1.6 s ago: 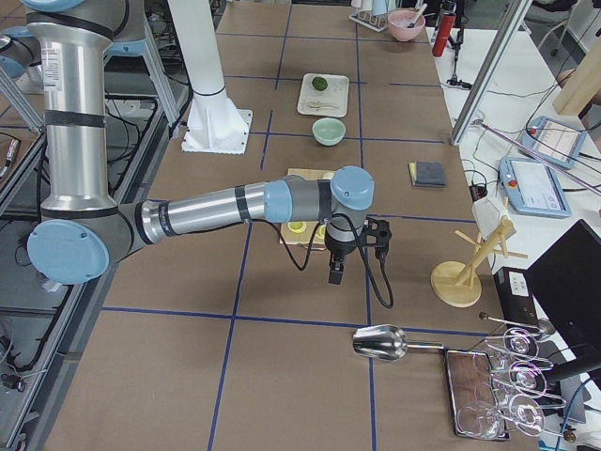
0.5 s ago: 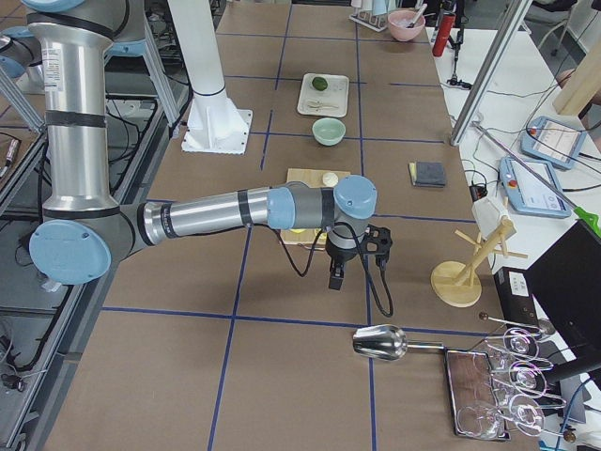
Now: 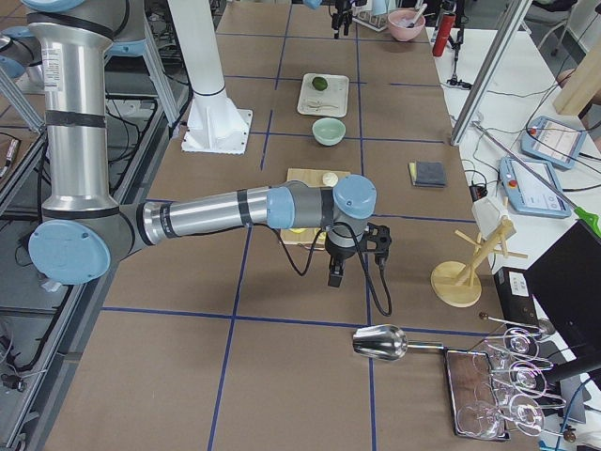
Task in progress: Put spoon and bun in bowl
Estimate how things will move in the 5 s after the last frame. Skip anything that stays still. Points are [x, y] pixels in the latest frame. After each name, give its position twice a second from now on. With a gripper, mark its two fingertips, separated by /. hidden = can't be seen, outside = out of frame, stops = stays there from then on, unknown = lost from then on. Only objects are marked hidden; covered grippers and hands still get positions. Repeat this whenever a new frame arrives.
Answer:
white spoon: [321, 104] [321, 104] [321, 104] [322, 105] [325, 107] [327, 109] [331, 115] [336, 126] [339, 133] stops
robot's left gripper: [343, 43]/[335, 46] [334, 83]/[330, 90] [328, 98]/[325, 107] [328, 102]/[326, 110] [327, 106]/[326, 108] [329, 108]/[329, 110] [335, 121]/[334, 122] [333, 122]/[332, 127] [332, 109]/[330, 116] stops
robot's right gripper: [337, 251]/[333, 281] [335, 246]/[331, 277] [333, 237]/[330, 267] [331, 234]/[329, 264] [331, 233]/[329, 263] [331, 211]/[334, 239] [325, 188]/[327, 214] [323, 168]/[323, 192] [331, 163]/[331, 183] [332, 167]/[332, 184] [331, 175]/[331, 180]

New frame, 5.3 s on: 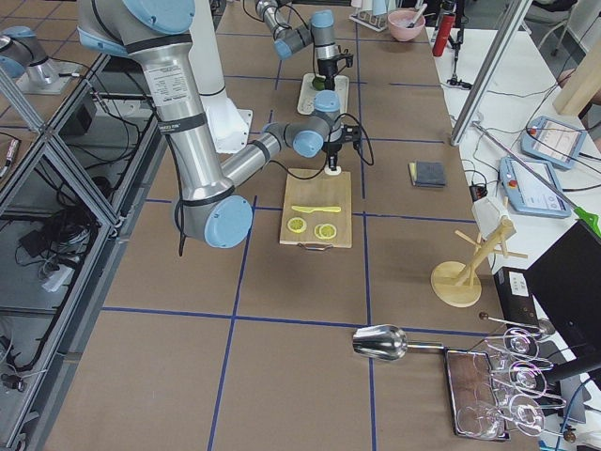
white bun: [332, 170] [331, 147] [330, 125] [325, 128] [321, 130] hidden [321, 130] stops
robot's left gripper: [332, 102]/[330, 108] [336, 79]/[333, 85] [336, 75]/[333, 81] [336, 75]/[332, 81] [337, 66]/[333, 73] [349, 30]/[341, 38] outside outside outside outside outside
robot's right gripper: [334, 168]/[334, 170] [336, 130]/[335, 132] [332, 123]/[331, 125] [334, 116]/[329, 130] [337, 126]/[331, 144] [344, 167]/[341, 189] [352, 206]/[353, 233] [341, 236]/[343, 267] [336, 243]/[337, 274] [334, 251]/[336, 282] [326, 268]/[326, 299]

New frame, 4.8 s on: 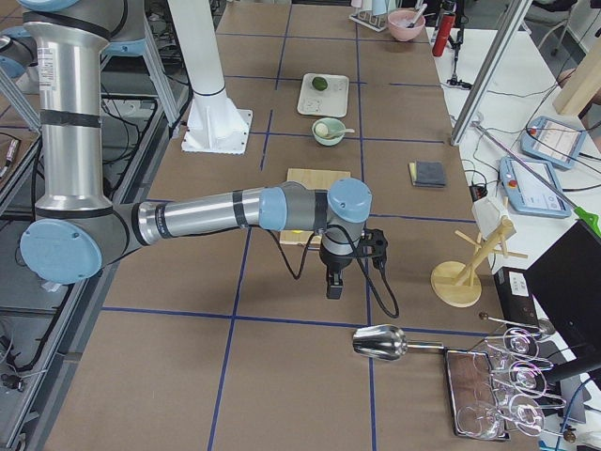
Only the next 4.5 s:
robot's left gripper: outside outside outside outside outside outside outside outside outside outside/[327, 1]
robot's right gripper: [330, 263]/[331, 294] [324, 268]/[323, 300] [322, 268]/[321, 300] [320, 286]/[320, 319] [327, 282]/[326, 315] [328, 278]/[328, 310] [325, 275]/[325, 307] [319, 275]/[322, 306] [316, 270]/[320, 300] [318, 266]/[322, 297]

